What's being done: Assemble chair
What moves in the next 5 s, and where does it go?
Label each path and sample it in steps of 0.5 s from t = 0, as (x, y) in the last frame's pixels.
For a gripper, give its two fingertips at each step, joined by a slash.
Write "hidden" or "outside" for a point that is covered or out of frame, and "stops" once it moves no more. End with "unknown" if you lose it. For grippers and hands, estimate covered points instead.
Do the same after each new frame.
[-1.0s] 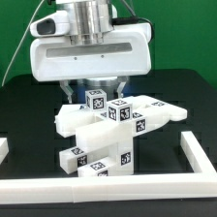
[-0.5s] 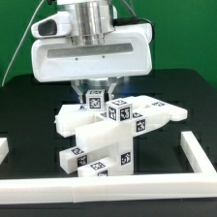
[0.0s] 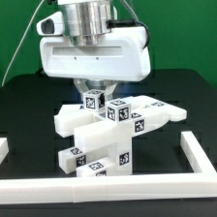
white chair assembly: (111, 132) (108, 133) (106, 134) (106, 134) (106, 134) (106, 134) (106, 134) (100, 135) (94, 136) (89, 137) (90, 138)
gripper: (90, 102)/(103, 103) (94, 101)/(100, 105) (96, 101)/(99, 105) (93, 92)/(102, 99) (86, 91)/(107, 94) (77, 94)/(111, 93) (79, 102)/(109, 101) (87, 101)/(102, 101) (89, 101)/(100, 103) (86, 101)/(104, 104) (83, 100)/(107, 104)

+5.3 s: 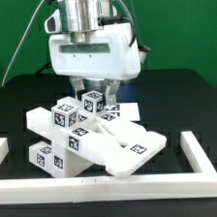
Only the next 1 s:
white chair assembly: (91, 139) (89, 138) (86, 136)
tagged white cube nut: (93, 102) (89, 102) (84, 101)
gripper: (83, 100)/(107, 104) (66, 102)/(89, 106) (65, 101)/(88, 104)

